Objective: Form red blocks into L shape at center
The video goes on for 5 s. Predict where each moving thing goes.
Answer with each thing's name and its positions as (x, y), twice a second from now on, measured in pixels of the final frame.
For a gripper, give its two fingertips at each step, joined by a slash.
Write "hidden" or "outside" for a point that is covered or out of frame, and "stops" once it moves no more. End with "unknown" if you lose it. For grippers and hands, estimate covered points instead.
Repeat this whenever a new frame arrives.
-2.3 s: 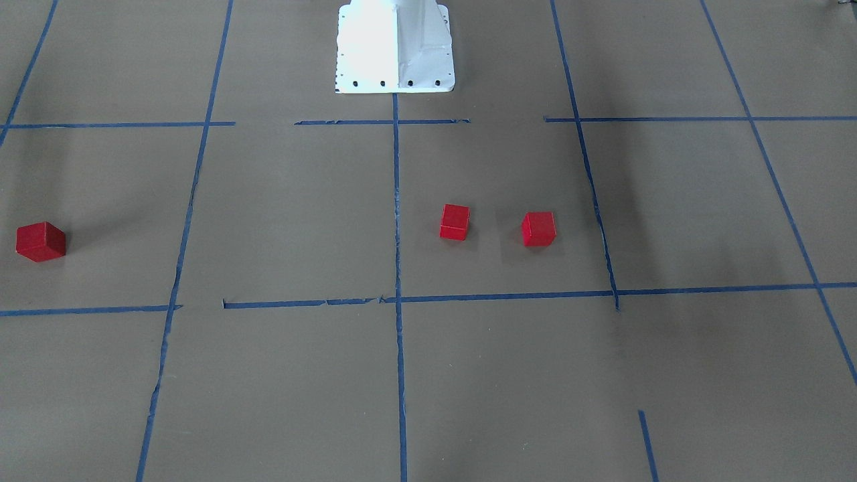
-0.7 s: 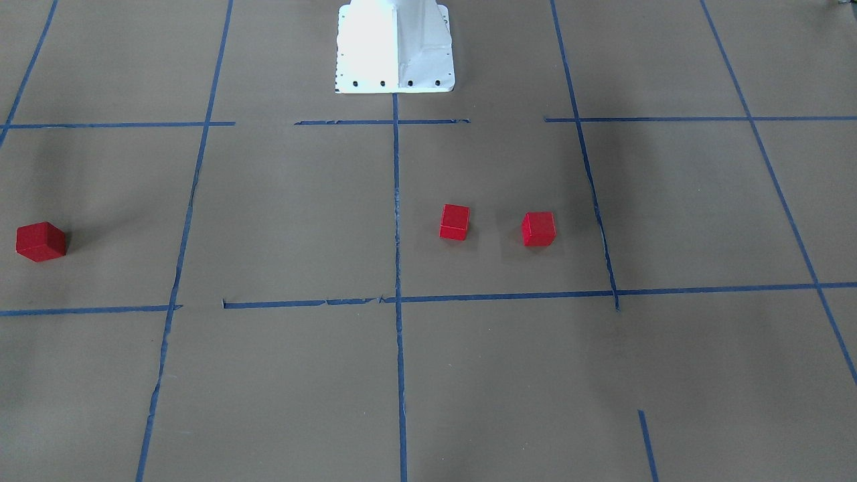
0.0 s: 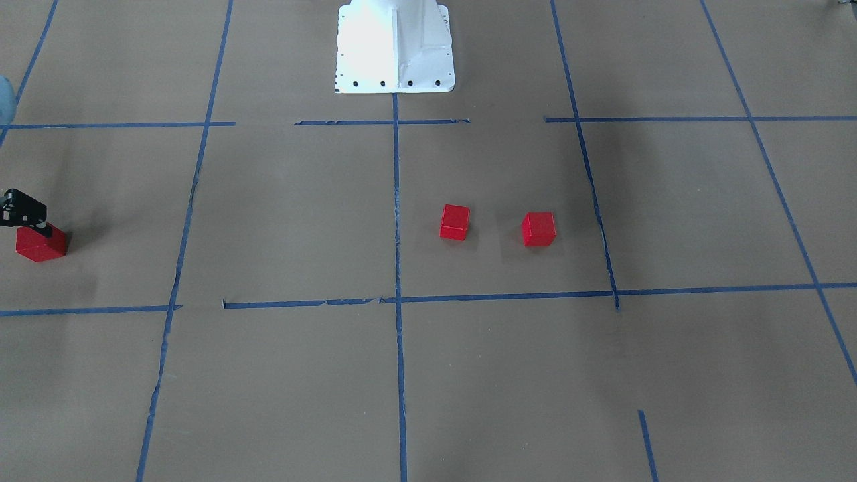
red cube block: (41, 241) (41, 241) (41, 241) (79, 238) (188, 229) (266, 214) (330, 197) (391, 181) stops
robot's right gripper: (51, 238)/outside (61, 242)/(10, 256) (59, 245)/(29, 254) (79, 243)/(48, 252) (199, 233)/(169, 239) (336, 201)/(308, 202) (398, 187)/(372, 187) (405, 179)/(379, 179) stops

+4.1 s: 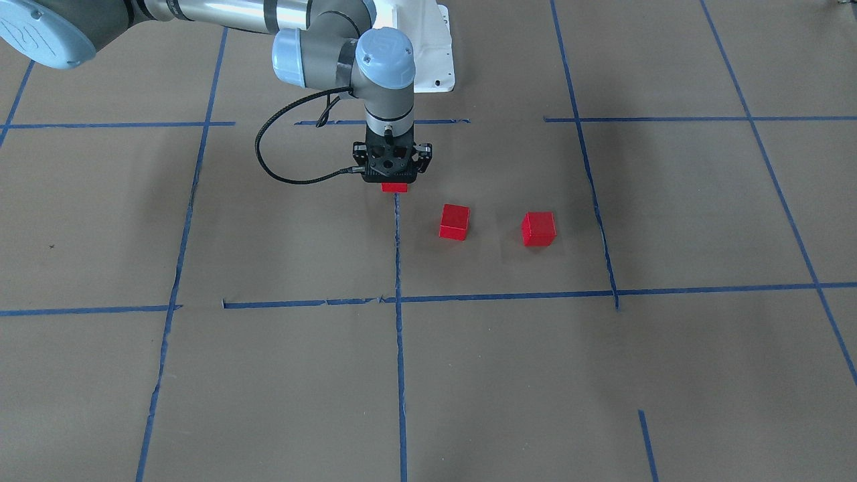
robot's left gripper: outside outside outside outside outside outside/(852, 169) (806, 206)/(751, 186) (679, 216)/(628, 198) (568, 206)/(519, 193) (510, 208)/(462, 199) (491, 216)/(445, 208)
robot's right gripper: (408, 174)/(382, 175) (407, 173)/(382, 174) (409, 173)/(379, 174) (417, 169)/(378, 170) (410, 177)/(362, 181) (318, 229)/(263, 237) (156, 255)/(94, 274) (0, 229)/outside outside outside outside

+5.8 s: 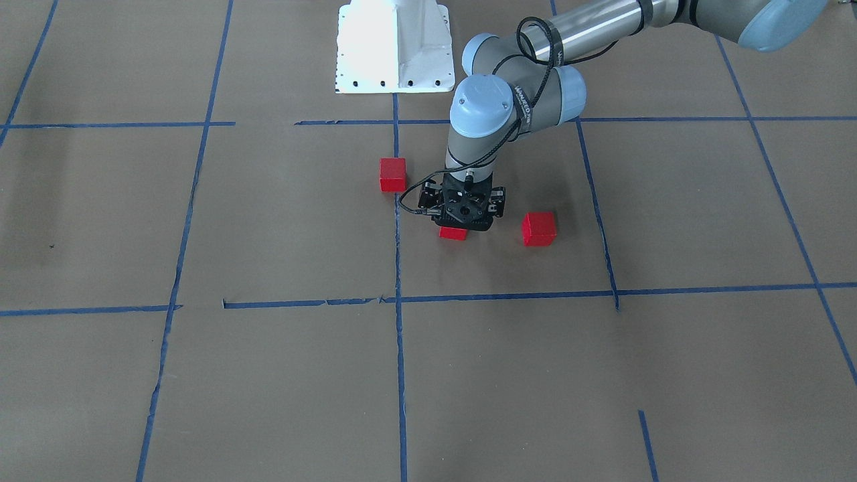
red cube block: (454, 222) (454, 222) (431, 215) (414, 210) (398, 205) (397, 201) (399, 197) (394, 192) stops
robot's left gripper: (481, 224)/(436, 219) (473, 227)/(438, 223) (445, 220)/(419, 218) (410, 211)/(383, 212) (403, 207)/(378, 209) (408, 206)/(382, 208) (411, 201)/(386, 202) (406, 196)/(380, 196) stops

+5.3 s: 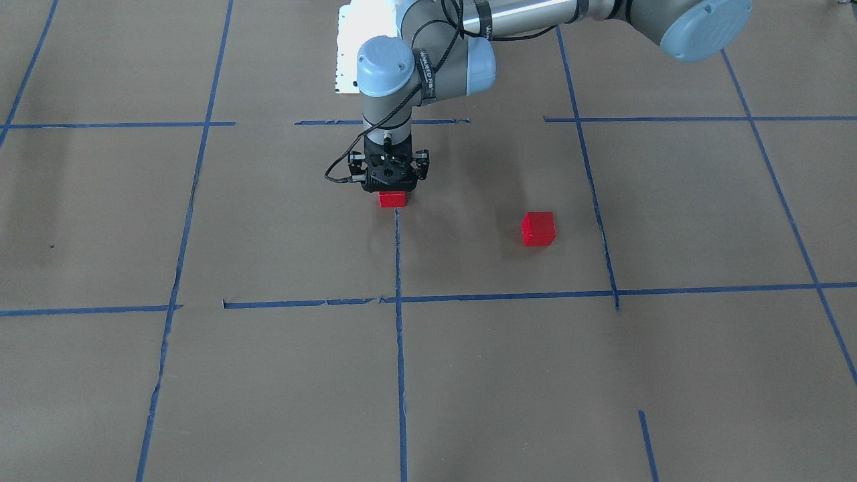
red cube block: (538, 229) (538, 229) (538, 229) (538, 229) (538, 229) (538, 229) (538, 229) (533, 226) (517, 218) (490, 206) (459, 193)
robot's left gripper: (408, 191)/(373, 192) (427, 187)/(380, 187) (520, 186)/(471, 190) (561, 206)/(512, 208) (564, 227)/(517, 230) (566, 234)/(520, 237) (563, 238)/(520, 241) (553, 240)/(526, 242) (530, 227)/(504, 234) (497, 212)/(481, 230) (469, 195)/(463, 216)

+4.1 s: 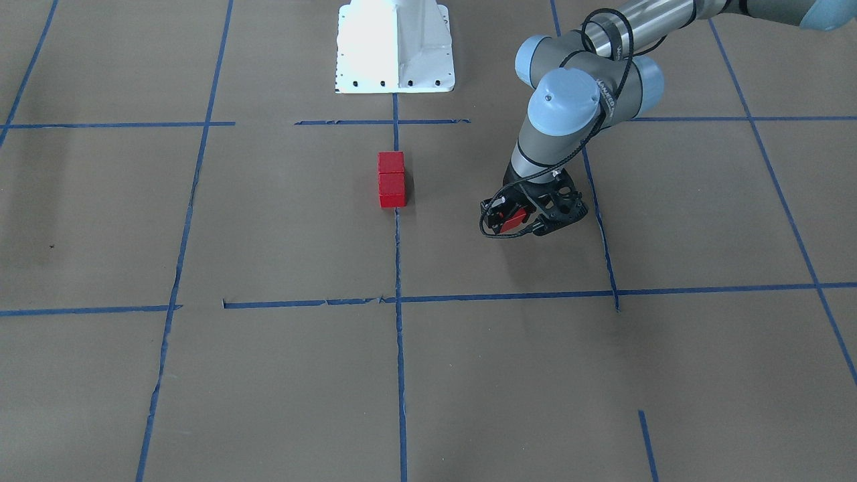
red cube block: (513, 216) (481, 202) (449, 189) (435, 185) (428, 186) (421, 186) stops
robot's left gripper: (521, 222)/(497, 232) (486, 208)/(475, 228) (461, 189)/(457, 211) (436, 175)/(432, 196) (430, 180)/(426, 202) stops

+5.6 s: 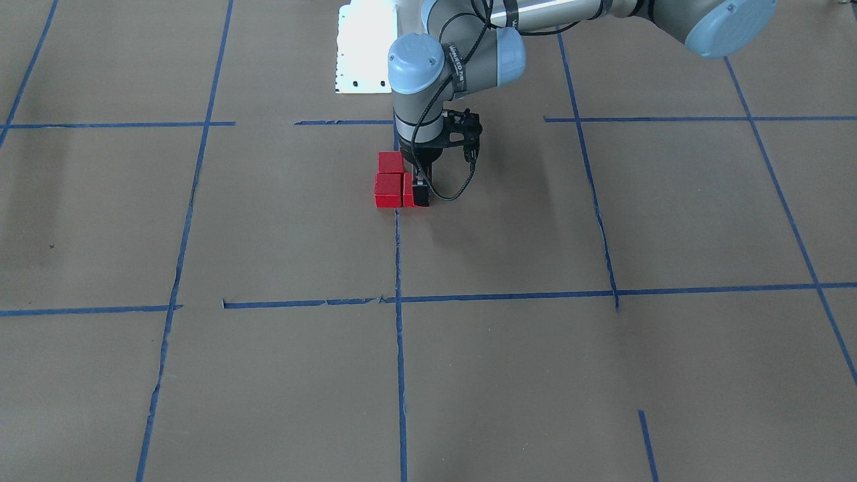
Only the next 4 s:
robot's left gripper: (426, 170)/(424, 206) (451, 141)/(439, 179) (531, 133)/(498, 160) (629, 151)/(582, 161) (751, 152)/(697, 154) outside/(838, 138) outside stops

